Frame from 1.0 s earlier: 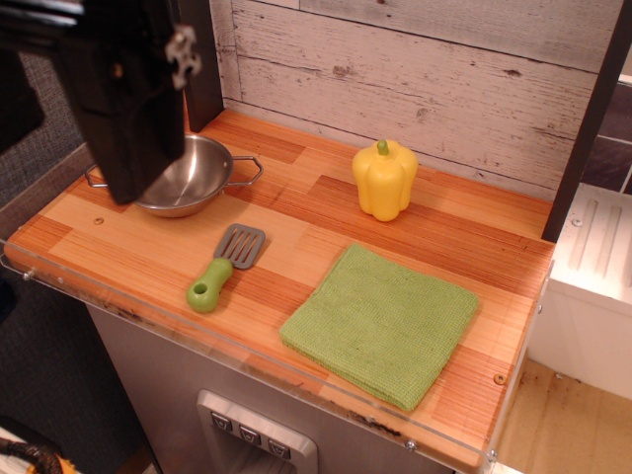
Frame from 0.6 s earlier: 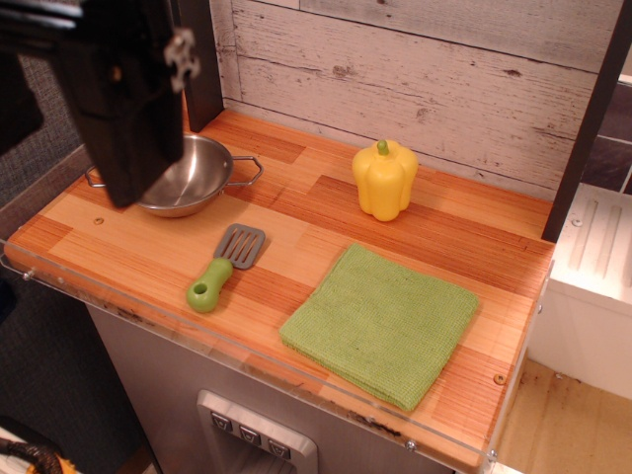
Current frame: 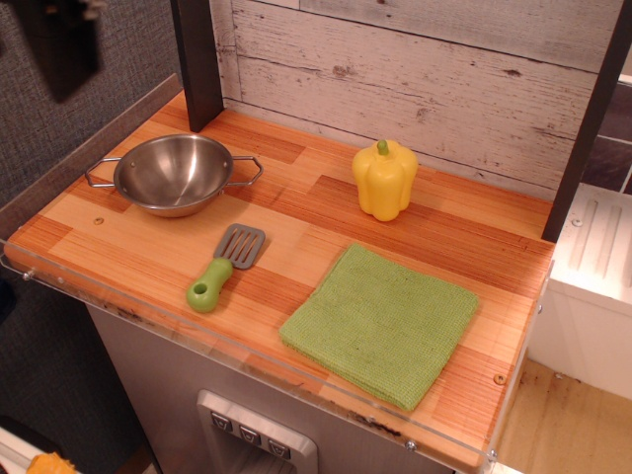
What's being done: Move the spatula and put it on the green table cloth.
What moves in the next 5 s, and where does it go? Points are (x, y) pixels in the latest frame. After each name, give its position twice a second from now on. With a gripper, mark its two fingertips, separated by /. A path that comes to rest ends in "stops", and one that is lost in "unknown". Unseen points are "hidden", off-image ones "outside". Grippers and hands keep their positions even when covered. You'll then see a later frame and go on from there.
green-handled grey spatula: (226, 267) (226, 267) (226, 267) (226, 267) (226, 267) (255, 240) (283, 214) (324, 241) (373, 304) (364, 310) (364, 310)
black robot gripper: (0, 69)/(59, 102) (29, 194)/(110, 219) (73, 228)/(150, 250) (118, 262)/(191, 281) (163, 296)/(231, 312) (200, 273)/(260, 287) (236, 250)/(289, 262) (281, 280)/(329, 291) (331, 345)/(377, 356) (318, 344)/(366, 362) (275, 299)/(350, 325)

